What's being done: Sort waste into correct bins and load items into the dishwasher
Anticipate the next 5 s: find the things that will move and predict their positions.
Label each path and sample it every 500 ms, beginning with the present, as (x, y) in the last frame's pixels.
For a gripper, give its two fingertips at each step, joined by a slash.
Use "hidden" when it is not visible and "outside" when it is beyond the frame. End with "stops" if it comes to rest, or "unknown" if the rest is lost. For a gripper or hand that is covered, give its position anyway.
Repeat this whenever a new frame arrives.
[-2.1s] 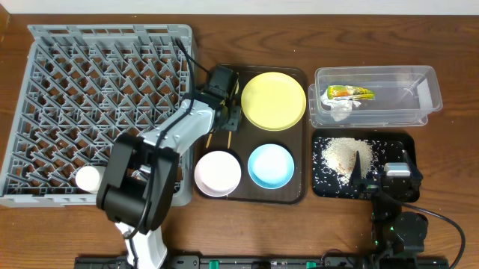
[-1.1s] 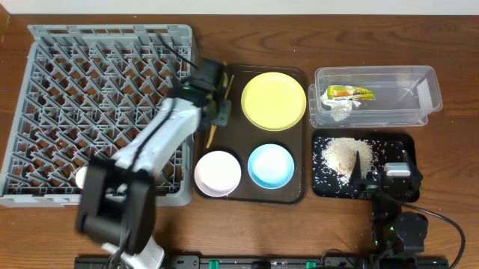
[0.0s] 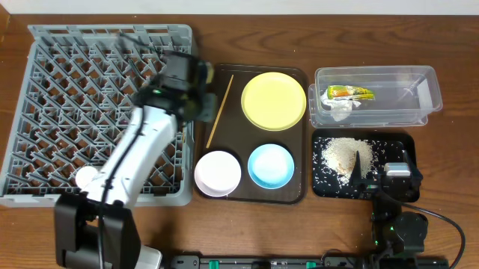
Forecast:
wooden chopstick: (220, 111) (223, 111) (224, 113) (223, 114) (187, 107) (178, 124) (175, 128) stops
light blue bowl: (271, 166) (271, 166) (271, 166) (271, 166) (271, 166) (271, 166) (271, 166) (271, 166) (271, 166) (236, 148) (191, 125)
left gripper: (192, 105)/(197, 105) (214, 106)/(224, 110) (222, 111)/(226, 113) (222, 111)/(226, 113) (185, 106)/(189, 107) (174, 108)/(184, 109) (195, 109)/(207, 112) (225, 124)/(237, 125) (246, 152)/(256, 147) (217, 139)/(226, 135) (176, 115)/(182, 115)

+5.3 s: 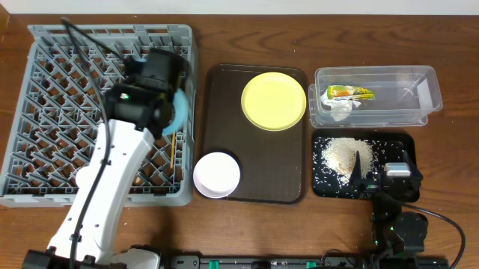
light blue bowl: (165, 111) (151, 93) (139, 78) (140, 74) (147, 78) (155, 84) hidden hidden (171, 108) stops
pale pink bowl: (216, 175) (216, 175) (216, 175) (216, 175) (216, 175) (216, 175) (216, 175) (216, 175) (216, 175) (236, 167) (250, 161)
left gripper: (151, 101)/(156, 102) (139, 91)/(143, 88) (128, 81)/(132, 76) (123, 74)/(127, 68) (134, 73)/(138, 68) (141, 79)/(145, 74) (158, 95)/(167, 94) (192, 120)/(206, 123) (218, 157)/(232, 160) (235, 164)/(248, 166) (229, 158)/(243, 160)

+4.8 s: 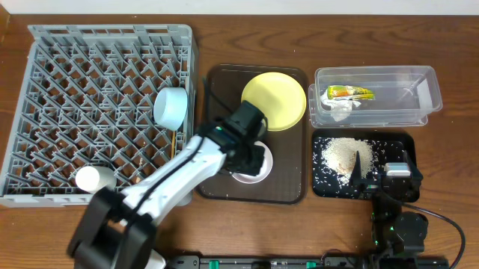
pale pink bowl: (250, 161) (252, 161) (244, 156) (229, 147) hidden (133, 148) stops
left gripper: (245, 164)/(257, 164) (227, 157)/(238, 159) (225, 153)/(231, 154) (194, 142)/(199, 144) (158, 143)/(163, 145) (128, 141)/(132, 142) (118, 146)/(122, 142) (117, 151)/(122, 145) (117, 153)/(122, 148) (113, 156)/(117, 151) (111, 158)/(116, 152)

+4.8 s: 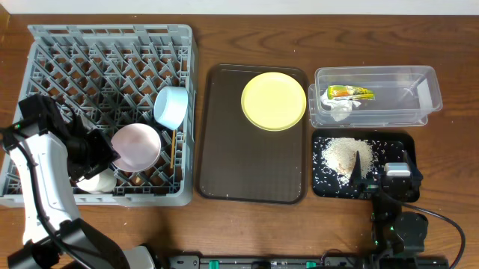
pale pink bowl: (135, 147) (129, 142) (128, 138) (137, 136) (146, 134) (149, 135) (145, 139) (139, 142) (139, 145) (141, 146) (148, 146)
left gripper: (113, 160)/(117, 155) (108, 154)/(113, 149) (110, 149)/(114, 144) (119, 145)/(123, 140) (129, 141)/(133, 136) (134, 139)/(137, 134) (130, 141)/(133, 136) (125, 143)/(128, 138) (128, 144)/(131, 139) (133, 146)/(136, 141) (142, 151)/(146, 145)

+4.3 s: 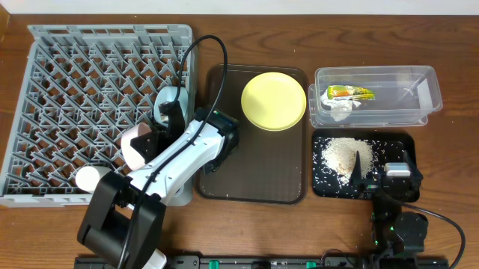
pale pink bowl: (139, 146) (146, 146) (152, 146) (164, 144) (204, 144) (268, 165) (278, 164) (282, 169) hidden hidden hidden
left gripper: (130, 145)/(133, 140) (139, 149)/(143, 144) (148, 154)/(152, 147) (165, 154)/(169, 148) (201, 147)/(209, 144) (227, 148)/(241, 151) (248, 156)/(261, 155) (259, 165)/(267, 161) (210, 157)/(216, 154) (134, 142)/(139, 141) (100, 136)/(105, 133)

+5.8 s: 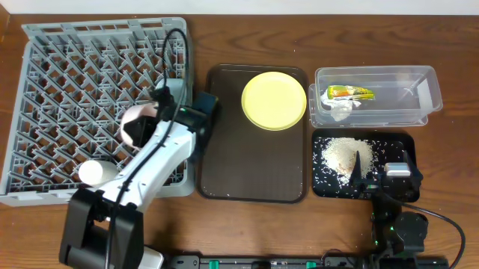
pale pink bowl: (142, 126) (147, 129) (158, 145) (168, 158) stops
yellow plate: (273, 101) (273, 101) (273, 101) (273, 101) (273, 101) (273, 101) (282, 114) (260, 101) (172, 91) (104, 98) (76, 102)
left gripper: (123, 130)/(127, 125) (129, 139)/(133, 134) (153, 149)/(163, 148) (186, 146)/(202, 149) (235, 111)/(248, 112) (247, 120)/(254, 117) (251, 124)/(256, 121) (222, 107)/(226, 104) (136, 113)/(140, 108) (80, 127)/(84, 123) (65, 129)/(70, 125)

